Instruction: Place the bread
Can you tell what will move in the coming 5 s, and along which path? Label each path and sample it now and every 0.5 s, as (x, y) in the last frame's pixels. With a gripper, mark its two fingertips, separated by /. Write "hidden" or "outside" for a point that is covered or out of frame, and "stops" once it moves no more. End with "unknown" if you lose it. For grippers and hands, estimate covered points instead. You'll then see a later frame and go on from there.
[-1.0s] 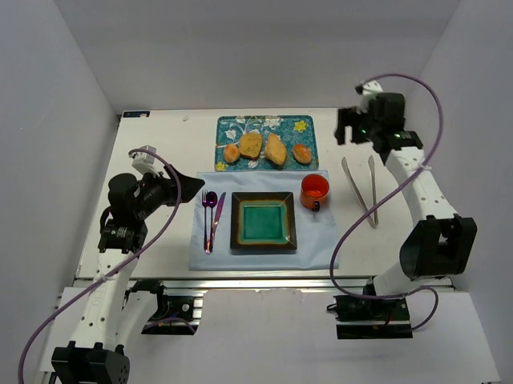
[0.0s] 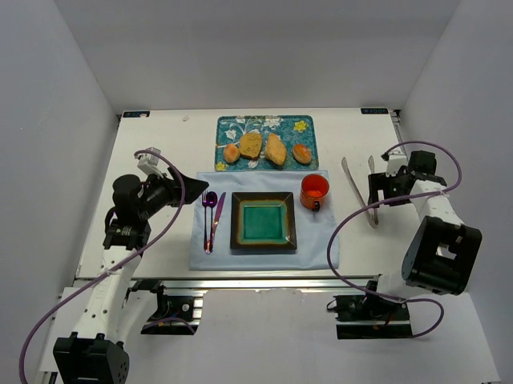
metal tongs: (363, 191) (363, 191) (362, 183) (359, 159) (343, 153) (328, 147) (324, 155) (325, 158) (322, 153) (305, 168) (290, 201)
oval bread roll: (301, 154) (301, 154) (301, 154) (301, 154) (301, 154) (301, 154) (302, 153) (303, 153) (298, 148) (274, 163) (260, 207)
robot's right gripper: (369, 203)/(393, 200) (355, 206)/(377, 201) (361, 193)/(365, 192) (353, 151)/(360, 149) (328, 155)/(338, 151) (323, 152)/(333, 147) (320, 162)/(330, 157) (323, 163)/(331, 159) (321, 161)/(327, 159) (291, 188)/(294, 182) (289, 212)/(294, 200)

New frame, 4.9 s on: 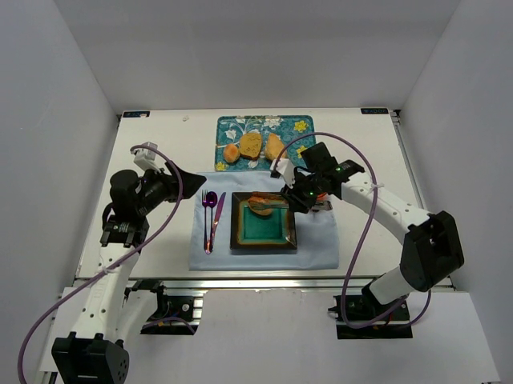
metal tongs: (290, 204) (293, 181) (294, 162) (295, 158) (296, 157) (292, 208) (290, 230) (294, 229) (310, 218) (344, 165) (374, 182)
long bread wedge: (275, 150) (275, 150) (275, 150) (275, 148) (273, 146) (254, 199) (249, 220) stops
robot's right gripper: (290, 210)/(294, 201) (290, 201)/(295, 191) (291, 162)/(300, 153) (294, 165)/(301, 157) (297, 161)/(299, 159) (294, 210)/(295, 207) (296, 235)/(297, 228) (297, 236)/(299, 222) (297, 225)/(298, 220) (343, 163)/(346, 162) (368, 188)/(374, 188)

